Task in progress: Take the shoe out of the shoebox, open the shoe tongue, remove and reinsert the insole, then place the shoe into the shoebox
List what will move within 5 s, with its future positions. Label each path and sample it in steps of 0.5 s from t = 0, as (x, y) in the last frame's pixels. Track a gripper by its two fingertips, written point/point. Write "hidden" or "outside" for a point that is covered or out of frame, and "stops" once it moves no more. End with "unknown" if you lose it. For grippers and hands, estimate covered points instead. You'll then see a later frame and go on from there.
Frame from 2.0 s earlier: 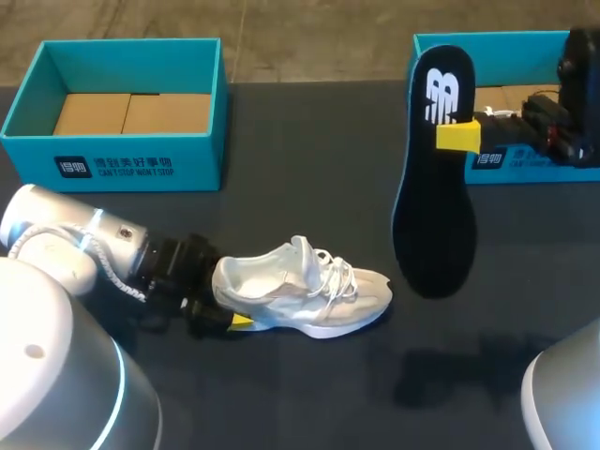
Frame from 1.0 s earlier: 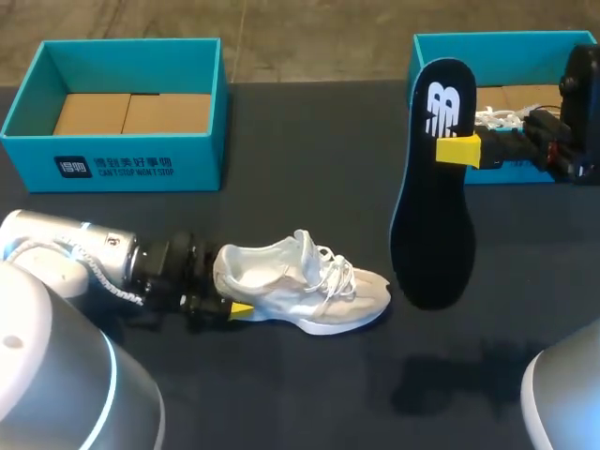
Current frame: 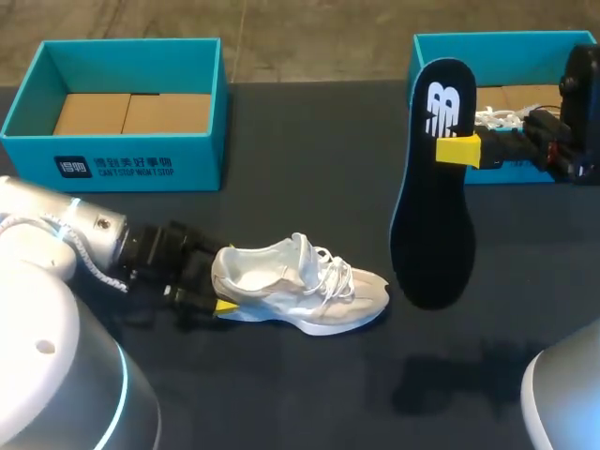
robot's left gripper: (244, 264)/(236, 306) (232, 261)/(221, 302) (217, 258)/(204, 299) (219, 261)/(204, 303) (219, 255)/(207, 299) (229, 229)/(218, 272) (258, 227)/(248, 271) (278, 229)/(273, 270) (282, 245)/(279, 265) (280, 253)/(279, 267) (283, 257)/(283, 260)

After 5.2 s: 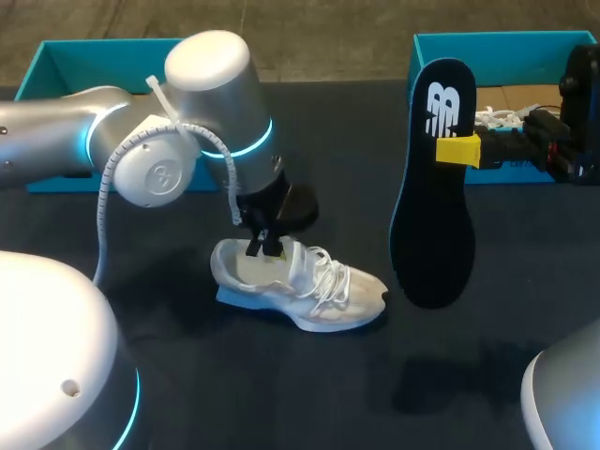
white sneaker: (296, 285) (275, 294) (255, 308) (247, 344) (259, 358) (269, 361) (278, 362) (283, 356) stops
robot's left gripper: (281, 255)/(280, 257) (275, 261)/(272, 264) (261, 269)/(258, 270) (262, 303)/(259, 304) (275, 320)/(271, 320) (296, 326)/(292, 327) (304, 329)/(301, 329) (333, 312)/(303, 320) (337, 248)/(291, 275) (297, 208)/(261, 246) (276, 204)/(250, 242)

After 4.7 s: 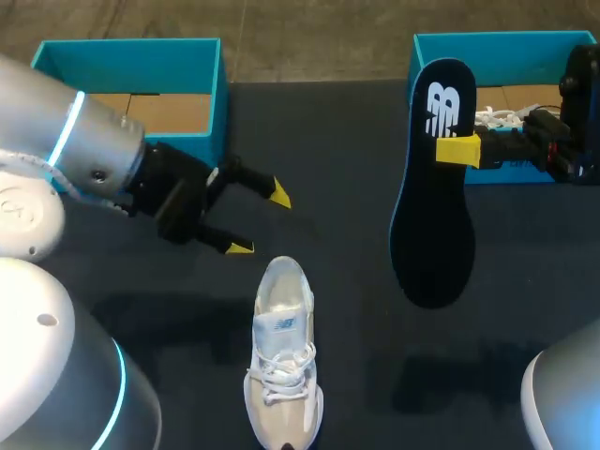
black and blue insole: (435, 187) (435, 187) (435, 187) (429, 188) (422, 190) (412, 187) (395, 175) (374, 172) (362, 172) (356, 174) (351, 176)
robot's left gripper: (287, 205)/(254, 246) (267, 194)/(248, 230) (255, 176)/(252, 216) (253, 175)/(252, 215) (251, 167)/(252, 206) (242, 155)/(245, 196) (242, 154)/(245, 194) (242, 154)/(245, 194) (242, 154)/(245, 194) (250, 151)/(255, 192) (252, 153)/(257, 193)
robot's right gripper: (436, 151)/(436, 150) (436, 151)/(436, 150) (436, 151)/(436, 150) (436, 151)/(436, 150) (432, 154)/(432, 154) (405, 141)/(405, 141) (391, 128)/(391, 128) (367, 122)/(367, 123) (356, 120)/(356, 120) (347, 126)/(347, 127) (346, 127)/(346, 128)

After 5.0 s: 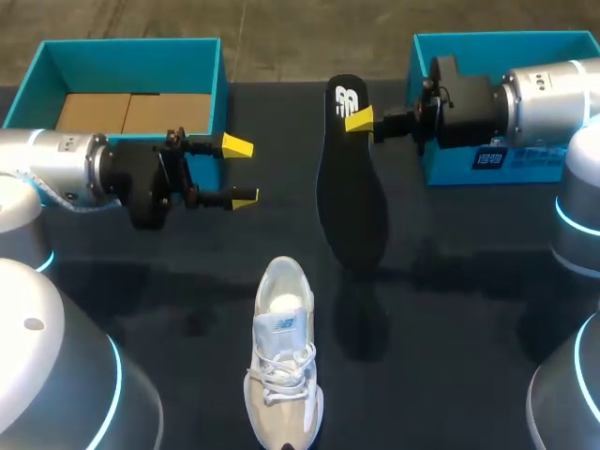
black and blue insole: (351, 176) (334, 183) (323, 179) (323, 179) (320, 179) (317, 178) stops
robot's left gripper: (252, 153)/(257, 193) (251, 153)/(256, 193) (251, 152)/(256, 193) (253, 155)/(257, 195) (278, 160)/(278, 198) (277, 160)/(275, 196) (269, 150)/(268, 186) (289, 141)/(291, 175) (305, 153)/(304, 172) (314, 153)/(314, 168) (316, 157)/(316, 167)
robot's right gripper: (346, 127)/(346, 128) (326, 136)/(326, 137) (318, 132)/(318, 133) (318, 132)/(318, 133) (317, 131)/(318, 132) (307, 129)/(307, 130) stops

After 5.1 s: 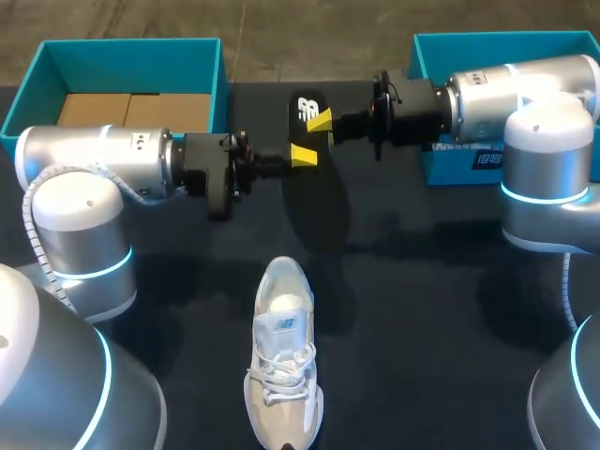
black and blue insole: (315, 173) (313, 172) (277, 176) (254, 180) (231, 183) (218, 178) (214, 168) (224, 163) (233, 164) (242, 175) (250, 185)
robot's left gripper: (316, 160)/(316, 165) (313, 159)/(313, 161) (276, 164)/(276, 166) (249, 181)/(249, 184) (231, 179)/(231, 183) (231, 179)/(231, 183) (215, 173)/(214, 176) (230, 172)/(229, 174) (233, 168)/(231, 169) (241, 172)/(240, 171) (249, 178)/(248, 176)
robot's right gripper: (307, 128)/(307, 129) (307, 123)/(309, 141) (321, 127)/(326, 169) stops

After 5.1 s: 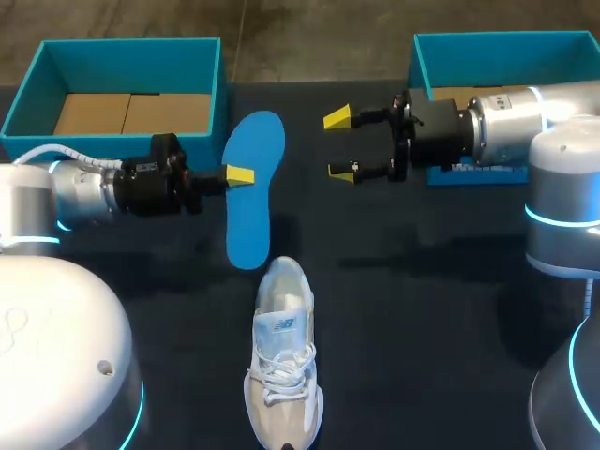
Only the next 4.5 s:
robot's right gripper: (324, 127)/(328, 168) (324, 127)/(329, 168) (303, 110)/(327, 151) (253, 94)/(298, 131) (214, 86)/(273, 114) (190, 109)/(255, 123) (176, 116)/(241, 122) (197, 116)/(260, 129) (215, 123)/(276, 146) (237, 129)/(295, 155)

